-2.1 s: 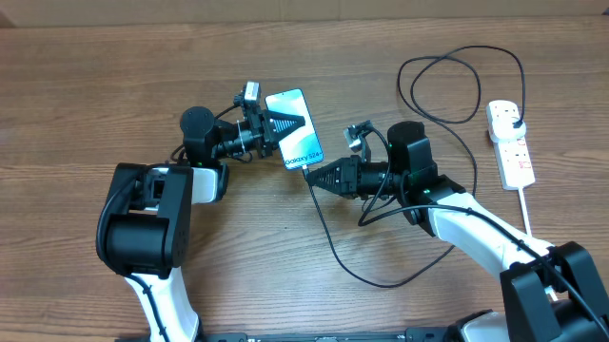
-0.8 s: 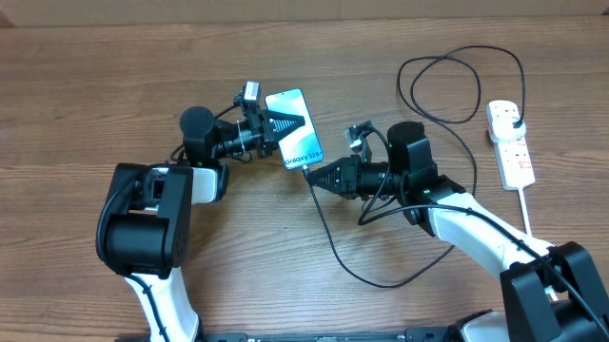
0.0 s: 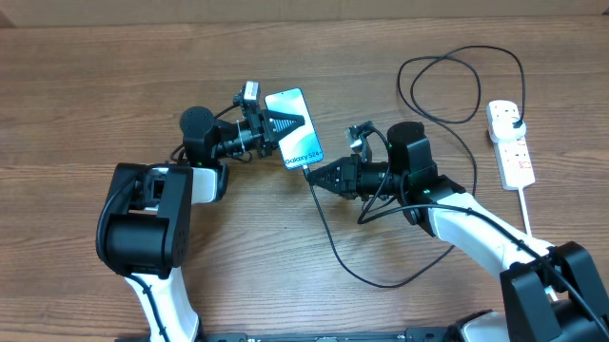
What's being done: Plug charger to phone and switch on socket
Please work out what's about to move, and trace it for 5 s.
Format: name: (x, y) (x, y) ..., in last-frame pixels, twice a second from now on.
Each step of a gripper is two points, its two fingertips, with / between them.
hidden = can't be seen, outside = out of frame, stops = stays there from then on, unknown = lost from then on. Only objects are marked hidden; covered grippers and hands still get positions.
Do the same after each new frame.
Galaxy smartphone with blue screen: (294, 128) (294, 128) (294, 128) (294, 128) (293, 128) (292, 127) (293, 126) (294, 126) (302, 138) (318, 158) (316, 160)
black charging cable connector: (306, 173) (306, 173) (306, 173) (306, 172) (306, 172) (306, 171) (307, 170) (307, 170) (309, 185) (321, 202) (320, 201)
robot's left gripper: (304, 121)/(304, 121) (304, 121)/(304, 121) (304, 121)/(304, 121) (303, 121)/(303, 121) (302, 121)/(302, 121) (302, 121)/(302, 121) (304, 120)/(304, 120) (304, 120)/(304, 120) (312, 132)/(312, 132) (330, 154)/(330, 154) (325, 149)/(326, 149)
robot's right gripper: (311, 176)/(311, 176) (311, 176)/(311, 176) (311, 176)/(311, 176) (311, 176)/(311, 176) (311, 175)/(311, 175) (312, 174)/(312, 174) (313, 171)/(313, 171) (313, 170)/(313, 170) (340, 159)/(351, 164) (367, 194)/(393, 190) (371, 199)/(400, 194)

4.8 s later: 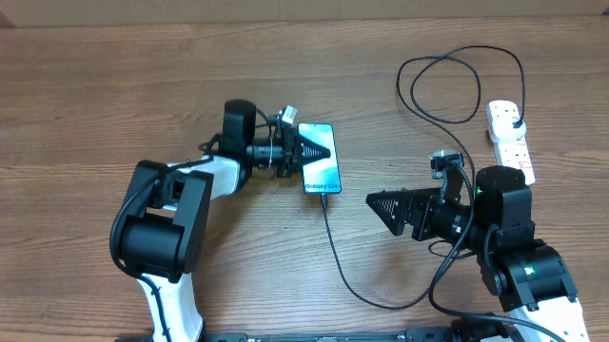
Galaxy smartphone with blue screen: (320, 159) (310, 161) (302, 165) (300, 168) stops
black charging cable connector: (324, 200) (314, 202) (308, 205) (307, 208) stops
robot's left gripper: (328, 154)/(329, 154) (315, 158)/(315, 158) (304, 163)/(308, 161) (295, 164)/(314, 156) (273, 170)/(305, 154) (235, 162)/(273, 145) (248, 133)/(294, 131) stops
robot's right gripper: (371, 199)/(398, 195) (372, 198)/(402, 193) (372, 199)/(403, 195) (373, 200)/(405, 196) (374, 198)/(408, 195) (398, 171)/(438, 178) (482, 133)/(514, 162) (537, 137)/(537, 137) (530, 133)/(530, 133) (529, 135)/(529, 135) (525, 140)/(525, 140)

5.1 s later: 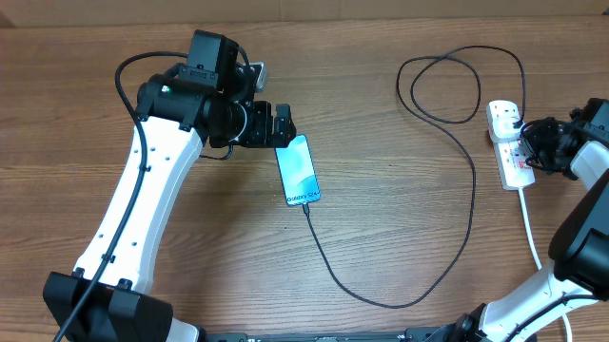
robot's left gripper: (247, 134)/(293, 132) (247, 133)/(293, 131) (247, 133)/(293, 131) (247, 135)/(292, 133) (244, 141)/(290, 139) (241, 144)/(288, 141) (239, 161)/(288, 161) (241, 184)/(294, 204) (239, 186)/(292, 205) (109, 198)/(165, 180) (143, 208)/(189, 196)
robot's right gripper: (525, 140)/(525, 140) (522, 142)/(522, 142) (518, 145)/(518, 145) (516, 153)/(516, 153) (559, 142)/(559, 142) (451, 203)/(478, 202) (433, 236)/(480, 235) stops

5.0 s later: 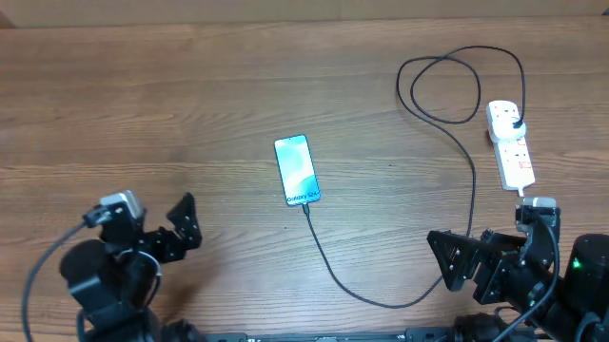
robot's left gripper: (143, 208)/(189, 196) (172, 208)/(211, 202) (158, 207)/(200, 198) (152, 205)/(201, 200) stops
robot's right gripper: (433, 236)/(481, 235) (433, 236)/(480, 235) (433, 237)/(481, 235) (433, 237)/(481, 235) (433, 236)/(481, 235) (433, 239)/(480, 238) (417, 203)/(466, 186) (399, 217)/(441, 195) (399, 214)/(443, 189) stops

